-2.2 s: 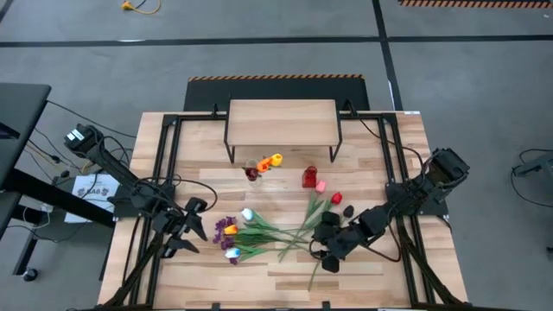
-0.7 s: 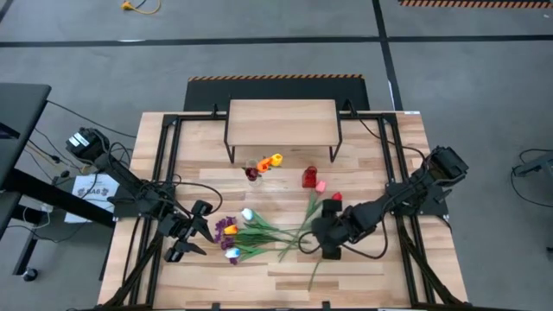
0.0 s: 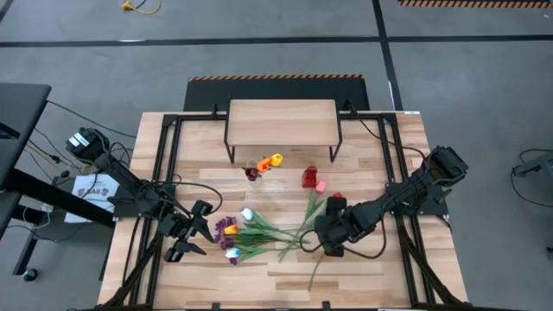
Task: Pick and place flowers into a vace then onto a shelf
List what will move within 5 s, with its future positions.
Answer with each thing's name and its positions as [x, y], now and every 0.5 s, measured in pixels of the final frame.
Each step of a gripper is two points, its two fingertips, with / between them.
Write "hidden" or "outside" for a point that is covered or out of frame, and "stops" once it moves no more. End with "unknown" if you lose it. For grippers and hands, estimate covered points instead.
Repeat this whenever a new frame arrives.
black tulip: [304, 229] [304, 229] [304, 229] [304, 229] [305, 222] [306, 223] [308, 238] [308, 246] [305, 241] [307, 237] [309, 237]
robot's left gripper: [212, 244]/[206, 255] [212, 244]/[206, 255] [213, 242]/[207, 253] [213, 242]/[207, 253] [213, 242]/[207, 253] [213, 242]/[207, 253] [213, 242]/[207, 253] [217, 243]/[211, 254] [249, 254]/[244, 265] [263, 252]/[260, 264] [268, 239]/[268, 251]
robot's right gripper: [323, 234]/[324, 219] [322, 234]/[322, 219] [322, 233]/[322, 218] [323, 227]/[323, 221] [325, 223]/[325, 223] [326, 223]/[326, 223] [331, 238]/[331, 238] [326, 246]/[326, 246] [324, 238]/[324, 238] [330, 234]/[330, 234] [326, 229]/[326, 229]

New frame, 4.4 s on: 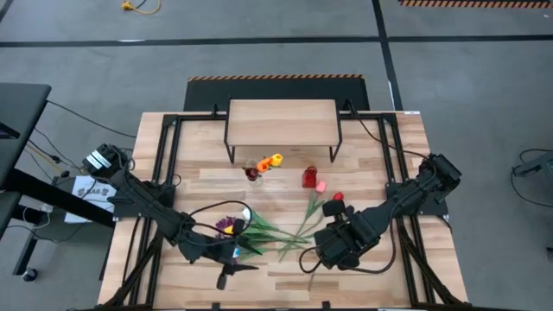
black tulip: [307, 237] [309, 237] [310, 237] [311, 239] [312, 240] [311, 240] [306, 238] [271, 237] [242, 219] [248, 233] [274, 254]
robot's left gripper: [262, 256]/[259, 268] [266, 238]/[266, 250] [283, 250]/[284, 261] [290, 242]/[291, 253] [289, 238]/[291, 248] [289, 244]/[289, 244] [280, 234]/[280, 234] [256, 244]/[256, 244] [225, 236]/[225, 236] [226, 233]/[226, 233] [257, 268]/[257, 268]
robot's right gripper: [331, 234]/[331, 234] [327, 230]/[327, 230] [327, 230]/[327, 230] [328, 236]/[328, 236] [328, 238]/[328, 238] [323, 236]/[322, 236] [321, 242]/[316, 232] [315, 251]/[310, 241] [310, 262]/[305, 252] [308, 250]/[303, 241] [331, 262]/[325, 253]

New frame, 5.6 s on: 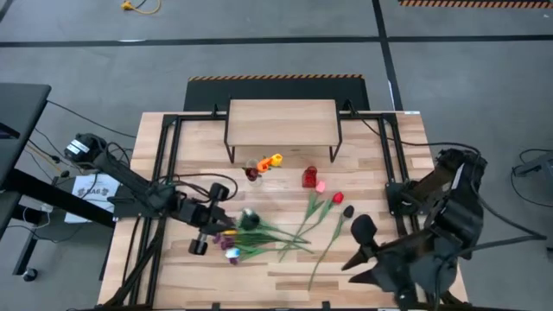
black tulip: [240, 225] [226, 256] [220, 263] [234, 274] [254, 279] [261, 275] [264, 272] [265, 271] [264, 268] [261, 265] [258, 262]
robot's left gripper: [236, 229]/[236, 229] [224, 253]/[224, 253] [221, 257]/[221, 257] [230, 267]/[230, 267] [249, 274]/[249, 274] [255, 268]/[255, 268] [256, 266]/[256, 266] [256, 266]/[256, 266] [257, 266]/[256, 268] [263, 256]/[260, 263] [262, 257]/[260, 264]
robot's right gripper: [345, 279]/[340, 269] [291, 256]/[291, 246] [277, 262]/[277, 252] [254, 269]/[254, 258] [259, 285]/[258, 268] [257, 284]/[255, 267] [257, 280]/[255, 269] [256, 276]/[256, 270] [256, 266]/[256, 266] [253, 260]/[253, 260] [252, 262]/[252, 262]

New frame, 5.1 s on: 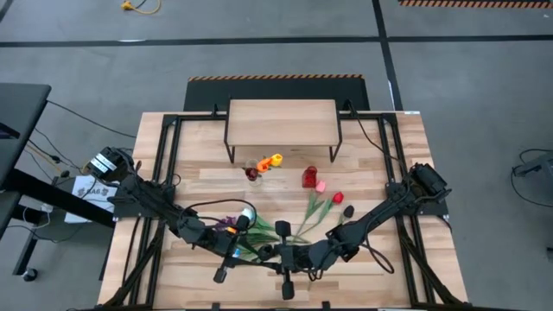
black tulip: [257, 261] [256, 261] [256, 257] [248, 247] [220, 219] [196, 179] [198, 152] [220, 134] [230, 129] [235, 128] [237, 129]
robot's left gripper: [262, 257]/[259, 265] [262, 258]/[261, 259] [261, 256]/[261, 256] [248, 245]/[248, 245] [228, 224]/[228, 224] [204, 175]/[204, 175] [214, 159]/[214, 159] [228, 142]/[228, 142] [239, 135]/[239, 135] [244, 136]/[244, 136] [245, 138]/[245, 138]
robot's right gripper: [252, 262]/[252, 262] [252, 262]/[252, 261] [253, 265]/[252, 259] [254, 273]/[253, 253] [255, 266]/[255, 249] [255, 267]/[255, 249] [255, 266]/[255, 248] [260, 277]/[259, 259] [261, 279]/[259, 261] stops

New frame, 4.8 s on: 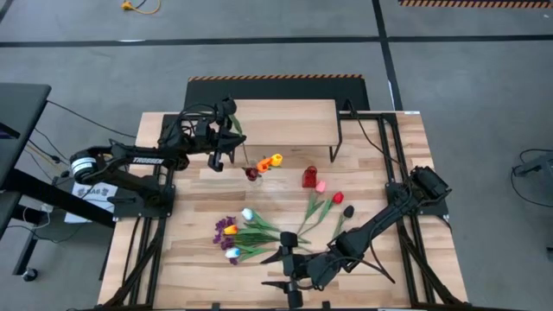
black tulip: [237, 129] [238, 130] [238, 131] [238, 133] [241, 136] [242, 134] [243, 147] [241, 150] stops
robot's left gripper: [245, 137]/[245, 137] [246, 138]/[246, 138] [246, 140]/[246, 140] [245, 141]/[245, 141] [248, 142]/[248, 142] [250, 141]/[250, 141] [253, 140]/[251, 146] [254, 144]/[250, 154] [241, 139]/[240, 151] [219, 129]/[224, 140] [208, 137]/[212, 149]

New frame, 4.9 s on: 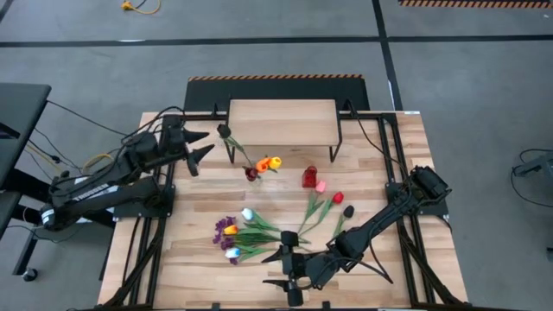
robot's left gripper: [209, 134]/[214, 144] [202, 168]/[199, 180] [197, 169]/[196, 181] [218, 181]/[218, 192] [215, 204]/[211, 215] [216, 208]/[212, 218] stops
robot's right gripper: [263, 278]/[262, 261] [265, 262]/[266, 246] [261, 266]/[259, 251] [259, 247]/[258, 233] [253, 240]/[254, 226] [263, 236]/[263, 227] [268, 241]/[268, 233] stops

